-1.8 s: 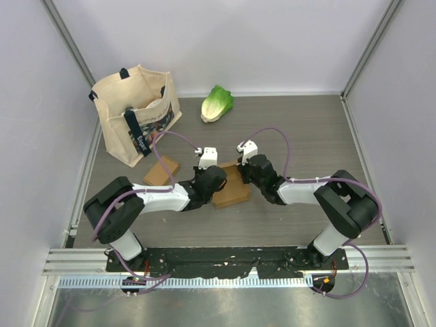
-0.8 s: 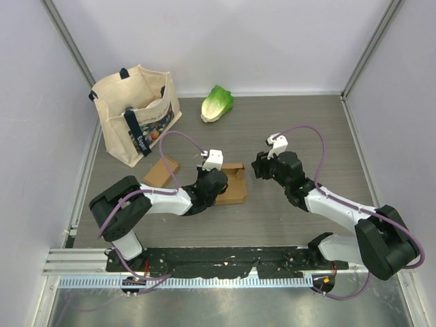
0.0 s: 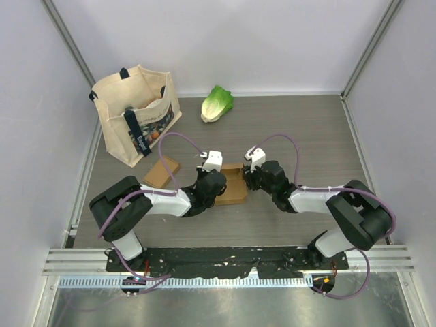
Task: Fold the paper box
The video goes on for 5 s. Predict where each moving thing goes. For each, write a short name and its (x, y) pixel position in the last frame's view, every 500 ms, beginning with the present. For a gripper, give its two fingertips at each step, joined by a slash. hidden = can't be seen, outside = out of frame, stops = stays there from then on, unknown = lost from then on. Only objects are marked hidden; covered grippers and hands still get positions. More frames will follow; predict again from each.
brown cardboard box: (230, 185) (230, 185) (229, 184) (229, 185) (230, 186) (227, 186) (224, 186) (222, 187) (221, 188) (207, 184) (205, 179)
robot's left gripper: (209, 171)/(209, 171) (208, 171)/(208, 171) (207, 173)/(207, 173) (208, 174)/(209, 174) (208, 174)/(209, 174) (206, 177)/(206, 177) (199, 180)/(216, 182) (229, 196)/(243, 214) (232, 202)/(235, 207) (222, 184)/(222, 184) (211, 157)/(211, 156)
robot's right gripper: (243, 176)/(249, 172) (238, 170)/(240, 168) (238, 163)/(239, 162) (239, 171)/(249, 168) (249, 185)/(261, 186) (241, 199)/(247, 202) (243, 198)/(243, 198) (244, 199)/(245, 199) (245, 194)/(248, 197) (266, 167)/(278, 169) (231, 192)/(244, 184)

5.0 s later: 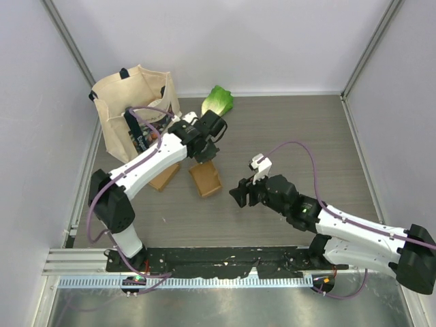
brown cardboard box: (205, 178) (201, 190) (201, 194) (208, 191) (218, 182) (221, 179) (221, 180) (220, 180) (221, 177) stops
robot's left gripper: (210, 158)/(210, 158) (207, 171)/(207, 171) (205, 172)/(205, 172) (198, 176)/(208, 169) (180, 178)/(200, 176) (193, 161)/(209, 164) (201, 162)/(212, 166) (206, 164)/(209, 166) stops
robot's right gripper: (231, 191)/(243, 183) (219, 193)/(230, 186) (214, 197)/(224, 189) (220, 182)/(221, 181) (239, 172)/(239, 172) (237, 175)/(238, 175) (236, 173)/(236, 173) (238, 172)/(238, 172) (238, 167)/(241, 166) (242, 167)/(249, 162) (236, 163)/(240, 158)

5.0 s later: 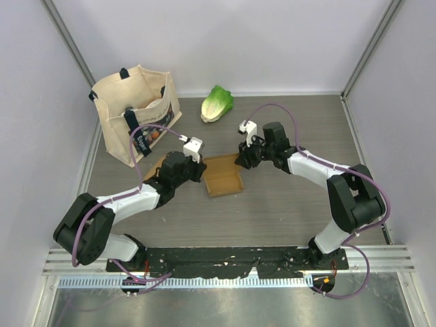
brown cardboard box: (223, 175) (223, 175) (223, 174) (223, 162) (222, 168) (221, 174) (221, 177) stops
robot's left gripper: (206, 165)/(206, 166) (205, 164)/(207, 166) (205, 165)/(205, 165) (206, 148)/(206, 148) (206, 154)/(206, 154) (206, 160)/(206, 160) (207, 167)/(207, 167) (203, 168)/(203, 168) (203, 170)/(204, 170) stops
robot's right gripper: (236, 163)/(239, 158) (238, 161)/(238, 161) (238, 160)/(238, 160) (240, 149)/(240, 149) (239, 159)/(240, 159) (238, 167)/(239, 167) (238, 174)/(240, 174) (237, 183)/(251, 182) (237, 165)/(252, 171) (225, 165)/(232, 178) (222, 166)/(226, 178)

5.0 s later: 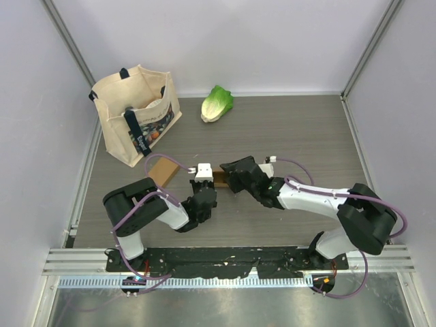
robot's left gripper: (206, 172)/(206, 172) (202, 178)/(213, 179) (196, 180)/(210, 183) (220, 179)/(223, 179) (221, 191)/(224, 191) (227, 165)/(230, 165) (218, 174)/(219, 174) (209, 172)/(219, 171) (199, 173)/(209, 170) (208, 174)/(215, 172) (200, 169)/(212, 164)
robot's right gripper: (222, 166)/(226, 178) (222, 167)/(223, 170) (228, 177)/(230, 184) (228, 185)/(236, 192) (231, 166)/(233, 167) (230, 179)/(232, 180) (231, 173)/(233, 174) (239, 177)/(245, 179) (241, 172)/(246, 173) (239, 171)/(241, 172) (243, 171)/(244, 171)

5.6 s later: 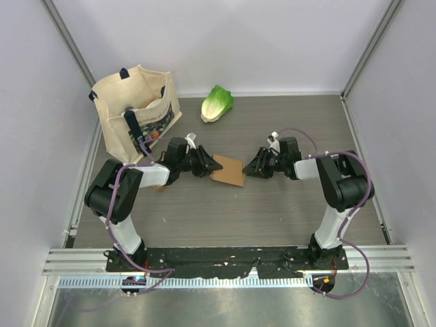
brown cardboard box: (228, 170) (221, 178) (213, 186) (211, 188) hidden (228, 195) stops
robot's left gripper: (218, 170)/(221, 167) (204, 181)/(206, 176) (201, 190)/(202, 185) (199, 192)/(201, 181) (179, 186)/(187, 179) (202, 184)/(210, 184) (207, 181)/(214, 182) (210, 184)/(214, 185) (212, 185)/(215, 186) (212, 186)/(212, 186) (210, 187)/(210, 187)
robot's right gripper: (243, 171)/(248, 174) (214, 188)/(226, 173) (211, 207)/(218, 189) (212, 191)/(216, 184) (227, 198)/(230, 191) (227, 202)/(231, 196) stops

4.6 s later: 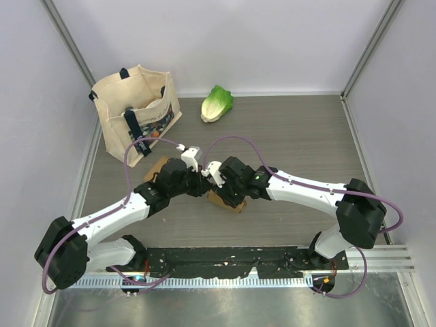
robot's left gripper: (212, 186)/(212, 186) (209, 187)/(209, 187) (203, 195)/(204, 195) (204, 177)/(212, 178) (213, 177)/(216, 177) (214, 175)/(217, 176) (213, 175)/(217, 176) (217, 176)/(217, 176) (212, 178)/(216, 179) stops

